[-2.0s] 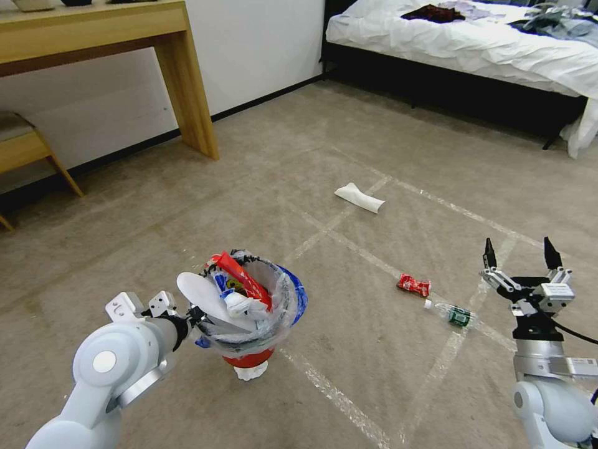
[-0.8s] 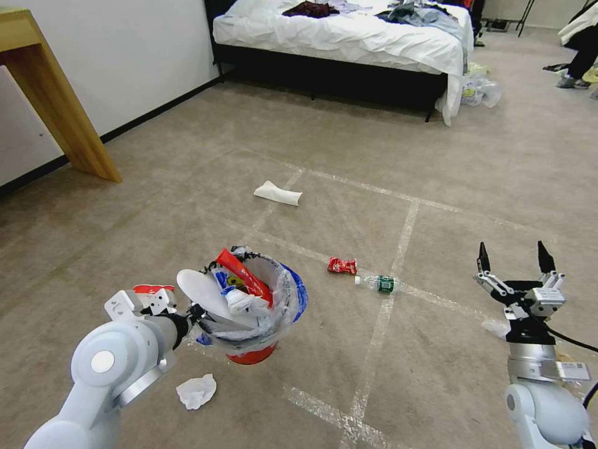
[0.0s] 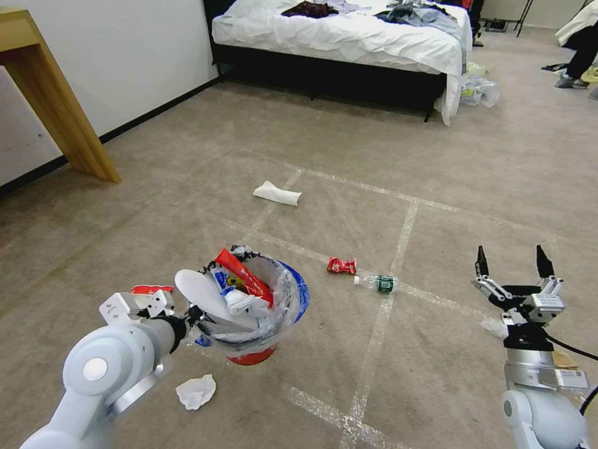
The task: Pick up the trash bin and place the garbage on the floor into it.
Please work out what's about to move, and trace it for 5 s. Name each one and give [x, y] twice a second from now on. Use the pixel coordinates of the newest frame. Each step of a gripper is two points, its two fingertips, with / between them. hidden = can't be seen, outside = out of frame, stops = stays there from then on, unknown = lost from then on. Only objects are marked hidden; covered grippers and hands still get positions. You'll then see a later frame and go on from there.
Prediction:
red trash bin with plastic liner: [250, 305] [249, 307] [250, 307] [235, 308] [220, 310] [209, 317] [205, 318] [207, 317] [210, 316] stops
plastic bottle with green label: [377, 283] [375, 283] [348, 276] [346, 275] [344, 275] [344, 275] [343, 278] [344, 286] [346, 296] [349, 310] [352, 327]
crushed red soda can: [342, 266] [340, 266] [312, 263] [311, 263] [309, 263] [309, 263] [309, 265] [309, 273] [310, 282] [311, 295] [311, 310]
robot's left gripper: [203, 313]/[205, 312] [203, 314]/[205, 312] [203, 314]/[204, 313] [192, 313]/[194, 311] [176, 318]/[178, 317] [160, 328]/[161, 327] [156, 331]/[158, 330] [161, 328]/[162, 327] [162, 326]/[164, 324] [166, 324]/[167, 322] [167, 322]/[169, 320]
robot's right gripper: [541, 249]/[483, 249] [540, 250]/[482, 249] [537, 251]/[480, 250] [532, 252]/[476, 252] [523, 249]/[469, 249] [495, 244]/[446, 247] [479, 242]/[433, 245] [475, 241]/[430, 244] [475, 240]/[430, 243] [475, 239]/[430, 242] [471, 237]/[427, 240]

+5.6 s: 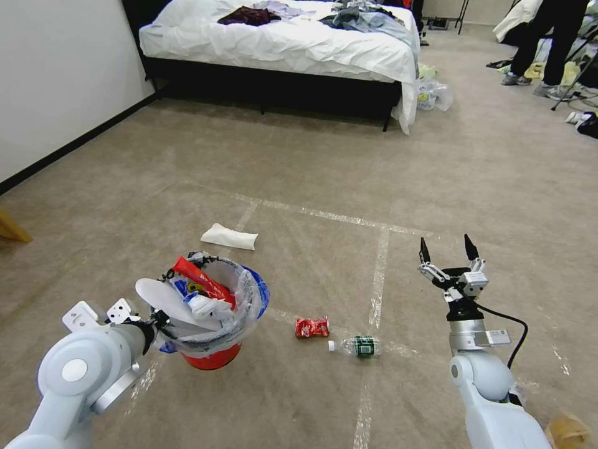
plastic bottle with green label: [356, 346] [359, 359] [359, 359] [359, 359] [359, 359] [359, 359] [359, 359] [359, 359] [358, 360] [357, 362] [352, 279]
robot's left gripper: [166, 320]/[167, 319] [166, 321]/[168, 319] [166, 321]/[168, 319] [177, 315]/[179, 314] [173, 319]/[174, 318] stops
robot's right gripper: [468, 237]/[424, 240] [475, 238]/[430, 241] [474, 202]/[429, 221] [425, 234]/[408, 269] [397, 312]/[412, 348] [391, 334]/[405, 368] [379, 340]/[393, 372] [378, 346]/[392, 378] [373, 348]/[385, 379] [373, 354]/[379, 369] [364, 295]/[364, 299]

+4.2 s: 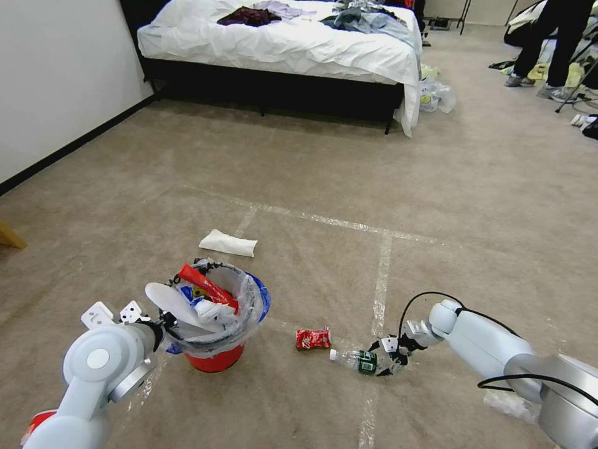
plastic bottle with green label: [358, 361] [356, 363] [349, 224] [194, 221] [166, 256] [183, 265] [202, 278] [223, 294] [216, 295] [219, 300] [218, 303]
robot's right gripper: [372, 349]/[380, 374] [370, 356]/[373, 365] [363, 245]/[362, 248] [209, 244]/[207, 248] [191, 269]/[189, 273] [211, 276]/[209, 282] [221, 261]/[216, 289] [226, 208]/[211, 245] [351, 162]/[316, 180] [416, 217]/[381, 234] [356, 271]/[346, 304]

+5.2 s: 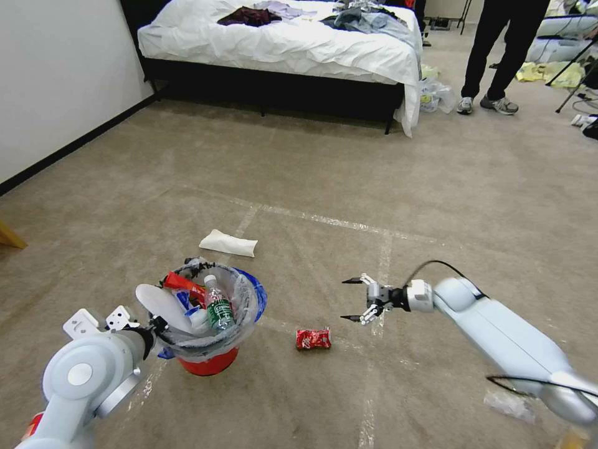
crushed red soda can: [314, 339] [314, 339] [314, 339] [314, 339] [314, 340] [313, 342] [317, 327] [315, 287] [237, 250] [203, 255] [200, 286]
robot's right gripper: [345, 282]/[344, 316] [317, 303]/[327, 332] [319, 320]/[330, 349] [323, 321]/[332, 350] [323, 327]/[331, 356] [324, 331]/[328, 354] [324, 341]/[326, 351] [334, 279]/[332, 283] [235, 217]/[233, 222] [199, 269]/[197, 275] [204, 271]/[201, 292]

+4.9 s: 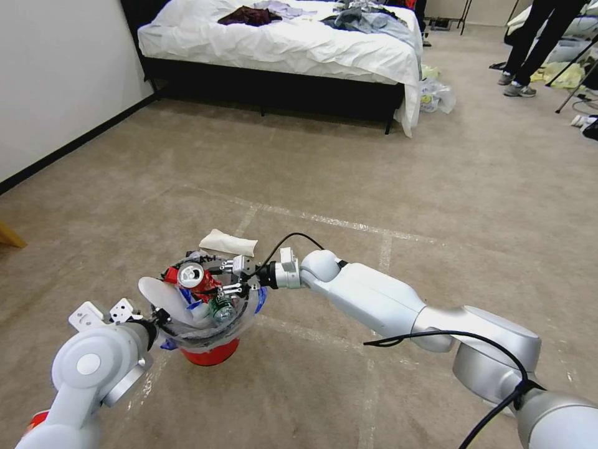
red trash bin with plastic liner: [210, 309] [211, 309] [214, 310] [216, 311] [217, 310] [217, 306] [215, 300] [207, 299] [206, 303] [209, 313] [215, 323]
plastic bottle with green label: [221, 300] [221, 301] [224, 303] [226, 304] [228, 305] [227, 304] [224, 299] [217, 295] [216, 298] [220, 313] [226, 331]
crushed red soda can: [199, 282] [203, 306] [201, 302] [200, 299] [199, 298] [199, 300] [205, 312] [197, 309] [196, 312] [199, 321] [204, 330]
robot's left gripper: [166, 319]/[167, 317] [168, 319]/[169, 317] [168, 320]/[169, 318] [171, 323]/[173, 321] [173, 321]/[174, 320] [174, 323]/[176, 322] [176, 324]/[177, 323] [173, 332]/[174, 330] stops
robot's right gripper: [203, 272]/[200, 289] [209, 261]/[205, 297] [215, 253]/[209, 289] [204, 246]/[195, 280] [204, 244]/[195, 279] [198, 238]/[188, 271] [202, 225]/[187, 257] [205, 214]/[188, 241] [212, 219]/[197, 247] [223, 231]/[211, 261] [229, 241]/[220, 274]

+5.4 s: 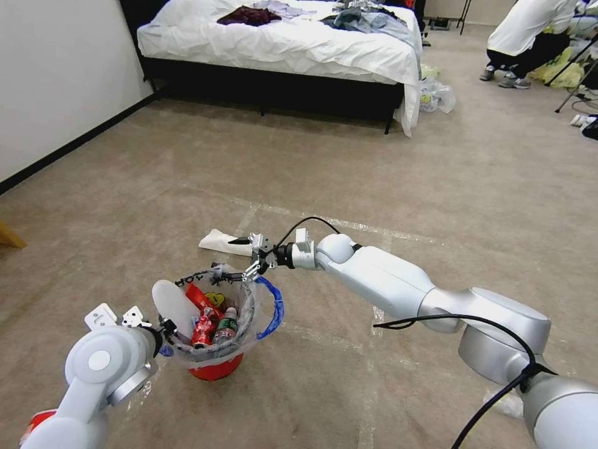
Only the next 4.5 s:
red trash bin with plastic liner: [216, 323] [217, 319] [214, 311] [205, 306] [192, 310] [182, 325] stops
plastic bottle with green label: [226, 329] [227, 326] [225, 318] [216, 312] [204, 314] [194, 330] stops
crushed red soda can: [206, 328] [206, 325] [202, 319] [194, 313] [180, 316] [171, 333] [167, 336] stops
robot's left gripper: [171, 332]/[172, 331] [171, 330]/[173, 329] [166, 322]/[168, 320] [159, 314]/[161, 312] [139, 326]/[140, 325] [128, 341]/[130, 339] [124, 345]/[126, 343] stops
robot's right gripper: [232, 241]/[225, 274] [231, 254]/[229, 288] [222, 205]/[220, 241] [300, 115]/[272, 137] [391, 159]/[354, 168] [426, 186]/[386, 192] [423, 213]/[385, 218] [417, 226]/[379, 231] [410, 230]/[373, 236] [408, 232]/[371, 239]

